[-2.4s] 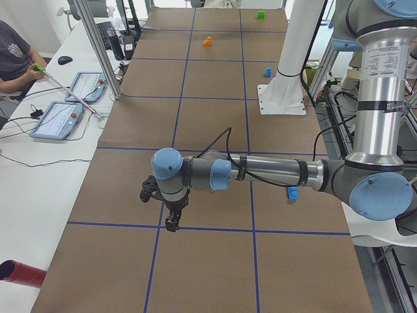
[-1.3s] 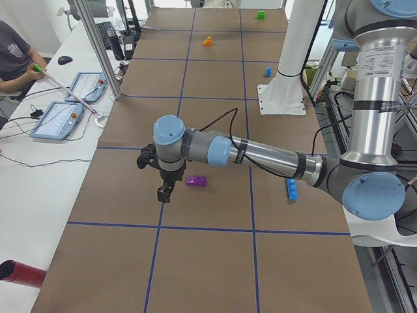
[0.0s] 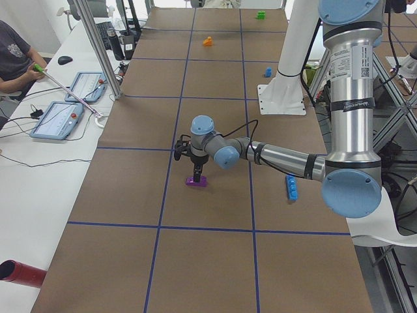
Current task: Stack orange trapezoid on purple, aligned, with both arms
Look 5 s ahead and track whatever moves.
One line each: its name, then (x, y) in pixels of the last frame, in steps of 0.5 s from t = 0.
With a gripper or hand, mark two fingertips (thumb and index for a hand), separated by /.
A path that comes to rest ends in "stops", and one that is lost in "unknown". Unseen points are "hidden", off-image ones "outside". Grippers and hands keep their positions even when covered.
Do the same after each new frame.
purple trapezoid block: (196, 181) (196, 181) (196, 178) (196, 169) (194, 150) (190, 115) (190, 102) (192, 99) (193, 95) stops
robot's left gripper: (197, 181)/(200, 166) (199, 185)/(202, 170) (199, 188)/(202, 174) (201, 181)/(202, 176) (196, 156)/(199, 150) (190, 112)/(193, 109) (191, 97)/(194, 94) (193, 98)/(197, 95) (195, 97)/(198, 95) (192, 96)/(199, 91) (185, 86)/(195, 79)

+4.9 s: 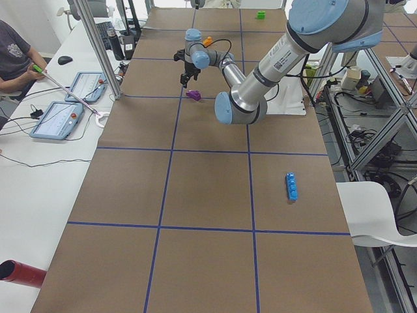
orange trapezoid block: (207, 42) hidden hidden hidden hidden hidden hidden hidden hidden hidden (190, 63)
human hand on the left: (35, 65)/(42, 72) (28, 62)/(36, 75) (38, 60)/(47, 70) (51, 58)/(60, 64) (63, 56)/(72, 59) stops
human hand on the right: (41, 67)/(46, 71) (37, 65)/(38, 72) outside outside outside outside outside outside outside outside (87, 35)/(93, 33)
robot's left gripper: (186, 88)/(195, 81) (185, 78)/(195, 71) (187, 79)/(197, 71) (188, 81)/(198, 73) (188, 82)/(198, 74) (188, 82)/(198, 74) (189, 82)/(198, 74) (189, 84)/(198, 76) (183, 92)/(193, 84) (171, 115)/(182, 107) (161, 143)/(174, 132)
robot's right gripper: (198, 10)/(199, 6) (202, 22)/(202, 18) (207, 32)/(206, 28) (210, 40)/(209, 35) (211, 44)/(210, 39) (210, 46)/(209, 40) (210, 46)/(209, 43) (207, 42)/(207, 40) (194, 40)/(194, 38) (186, 49)/(188, 46) (188, 65)/(192, 63)

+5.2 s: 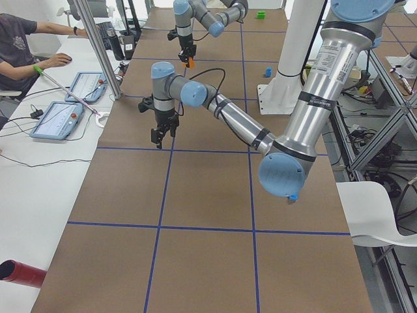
orange trapezoid block: (190, 63) (192, 74) (194, 82) (195, 86) (195, 87) stops
human hand on the left: (63, 56)/(72, 59) (63, 56)/(72, 59) (63, 56)/(72, 59) (62, 56)/(71, 58) (57, 54)/(66, 56) (50, 55)/(59, 57) (39, 63)/(45, 68) (35, 66)/(40, 72) stops
human hand on the right: (87, 35)/(93, 33) (96, 31)/(103, 29) (98, 32)/(105, 29) (88, 39)/(94, 37) (83, 40)/(89, 38) (79, 42)/(85, 38) outside outside outside outside outside
robot's left gripper: (158, 152)/(171, 141) (157, 175)/(170, 162) (159, 183)/(170, 169) stops
robot's right gripper: (189, 71)/(193, 68) (192, 84)/(196, 81) (194, 87)/(198, 84) (193, 90)/(197, 87) (194, 91)/(198, 88) (194, 92)/(198, 89) (195, 93)/(199, 90) stops

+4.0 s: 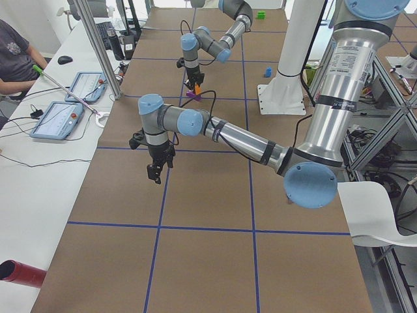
robot's left gripper: (159, 182)/(170, 168) (159, 182)/(170, 168) (159, 182)/(170, 168) (158, 181)/(170, 167) (158, 181)/(170, 167) (158, 183)/(170, 168) (160, 193)/(173, 176) (169, 217)/(182, 197) (175, 225)/(188, 204) (177, 227)/(188, 205) (180, 228)/(190, 206)
robot's right gripper: (195, 94)/(199, 91) (196, 94)/(200, 92) (196, 96)/(200, 93) (194, 95)/(200, 91) (186, 82)/(197, 77) (184, 53)/(192, 47) (187, 24)/(189, 17) (197, 11)/(197, 5) (200, 10)/(200, 4) (201, 5)/outside (204, 2)/outside

